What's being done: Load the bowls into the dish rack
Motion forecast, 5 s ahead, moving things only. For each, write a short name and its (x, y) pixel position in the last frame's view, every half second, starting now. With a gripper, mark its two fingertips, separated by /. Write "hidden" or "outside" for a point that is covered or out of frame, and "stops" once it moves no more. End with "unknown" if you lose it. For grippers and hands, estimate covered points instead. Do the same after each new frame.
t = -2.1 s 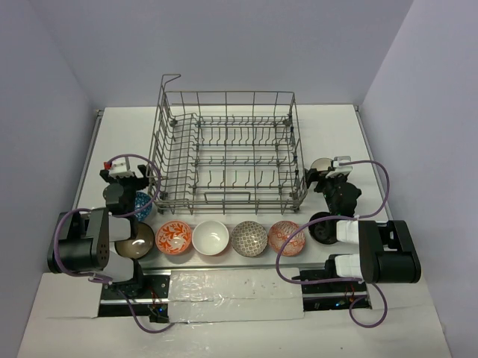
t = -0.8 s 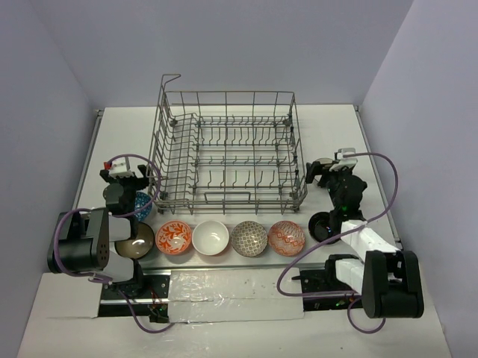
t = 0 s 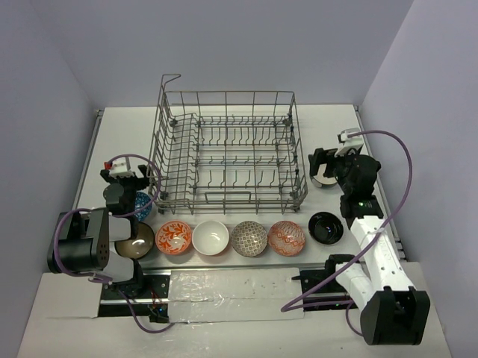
robot's left gripper: (126, 168)/(150, 165) (126, 164)/(151, 162) (115, 151)/(140, 146) (99, 154)/(127, 150) (106, 165)/(134, 164) (108, 179)/(134, 179) (108, 189)/(134, 192) (113, 199)/(135, 202) (117, 198)/(134, 201) (125, 201)/(132, 203) (125, 196)/(127, 196)
robot's right gripper: (310, 154)/(336, 150) (317, 148)/(344, 144) (319, 150)/(346, 149) (326, 149)/(354, 148) (322, 153)/(349, 151) (323, 152)/(350, 150) (322, 156)/(348, 153) stops

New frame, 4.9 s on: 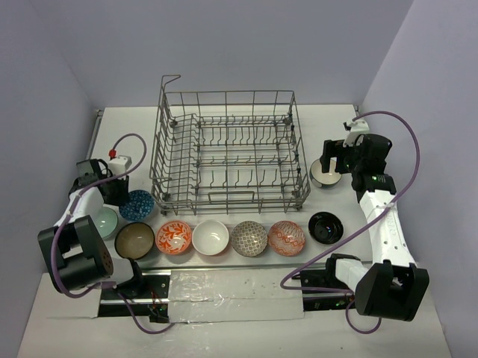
blue patterned bowl with red and white exterior: (137, 205) (138, 195) (131, 183) (123, 172) (110, 151) (101, 120) (145, 110) (184, 114) (215, 122) (232, 140) (232, 147)
robot's left gripper: (125, 199)/(129, 200) (125, 192)/(126, 192) (120, 187)/(121, 187) (114, 181)/(115, 181) (90, 149)/(91, 149) (75, 118)/(76, 118) (126, 106)/(128, 106) (167, 91)/(168, 91) (208, 118)/(209, 119) (224, 130)/(224, 130) (227, 137)/(227, 138)
robot's right gripper: (321, 158)/(347, 155) (321, 158)/(347, 155) (321, 159)/(346, 156) (320, 159)/(346, 156) (321, 157)/(347, 152) (323, 157)/(348, 152) (322, 157)/(347, 152) (311, 151)/(334, 141) (275, 145)/(286, 131) (261, 155)/(267, 140) (243, 166)/(247, 155)

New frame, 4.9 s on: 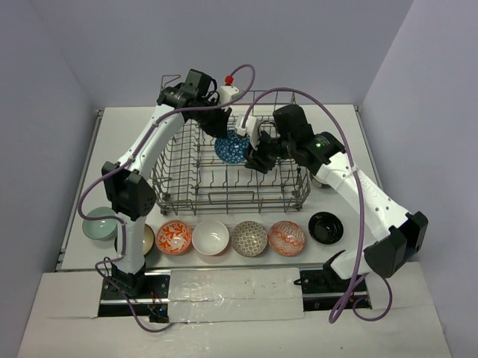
blue patterned bowl with red and white exterior: (232, 147) (233, 150) (234, 154) (233, 154) (233, 155) (235, 156) (237, 161) (238, 163) (234, 153) (225, 135) (213, 130)
robot's left gripper: (226, 136)/(227, 137) (231, 140)/(231, 140) (231, 142)/(231, 142) (231, 142)/(231, 142) (231, 143)/(231, 144) (232, 144)/(232, 145) (233, 143)/(235, 145) (232, 126)/(238, 131) (187, 101)/(205, 107) (102, 122)/(125, 122) (84, 151)/(105, 148)
robot's right gripper: (245, 166)/(248, 155) (237, 171)/(240, 160) (235, 174)/(237, 164) (235, 173)/(236, 167) (233, 172)/(234, 170) (234, 172)/(235, 169) (234, 171)/(235, 169) (234, 174)/(235, 173) (233, 167)/(233, 166) (220, 142)/(220, 141) (206, 132)/(206, 131)

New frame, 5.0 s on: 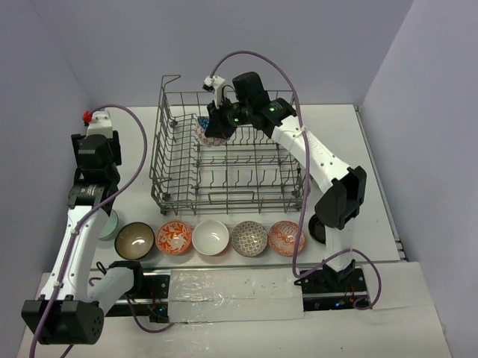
blue patterned bowl with red and white exterior: (213, 131) (211, 118) (208, 113) (213, 114) (212, 111) (204, 116) (201, 119) (207, 119) stops
robot's left gripper: (85, 151)/(106, 148) (80, 155)/(101, 150) (81, 164)/(100, 159) (85, 165)/(102, 160) (86, 166)/(103, 161) (84, 167)/(99, 162) (85, 167)/(100, 162) (86, 167)/(101, 162) stops
robot's right gripper: (206, 133)/(206, 132) (208, 114)/(208, 114) (207, 104)/(207, 105) (215, 106)/(215, 106) (215, 101)/(215, 101) (206, 105)/(206, 106) (205, 109)/(205, 109) (211, 111)/(211, 112) stops

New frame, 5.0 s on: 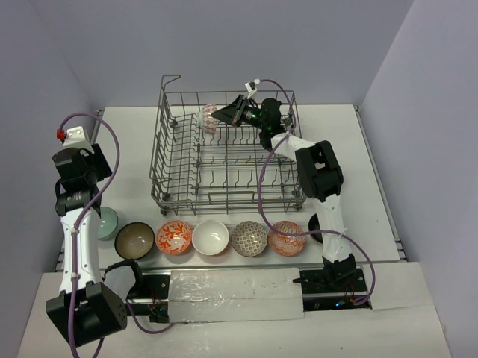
blue patterned bowl with red and white exterior: (208, 119) (212, 122) (212, 125) stops
robot's left gripper: (89, 167)/(104, 162) (89, 166)/(105, 162) (93, 167)/(108, 163) (95, 166)/(109, 162) (95, 165)/(110, 162) (95, 165)/(111, 161) (95, 164)/(111, 160) (100, 166)/(117, 163) (106, 167)/(124, 165) (111, 167)/(129, 166) (113, 168)/(131, 167)
robot's right gripper: (211, 114)/(211, 114) (212, 118)/(213, 119) (214, 125)/(217, 127) (215, 126)/(220, 128) (217, 128)/(223, 129) (221, 123)/(228, 123) (227, 116)/(234, 115) (254, 116)/(264, 108) (312, 142)/(325, 137) (331, 164)/(343, 162) (324, 176)/(335, 174)

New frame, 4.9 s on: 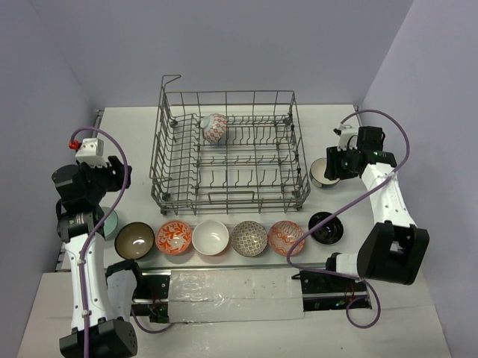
cream bowl with dark exterior: (326, 172) (326, 172) (326, 172) (326, 172) (326, 172) (328, 174) (330, 175) (334, 178) (339, 182) (339, 180) (340, 177)
robot's right gripper: (325, 175)/(336, 173) (320, 181)/(331, 180) (317, 184)/(327, 182) (317, 184)/(328, 182) (317, 184)/(327, 181) (316, 185)/(324, 183) (318, 184)/(323, 183) (320, 183)/(324, 182) (322, 182)/(323, 182) (323, 182)/(324, 182) (327, 173)/(328, 172)

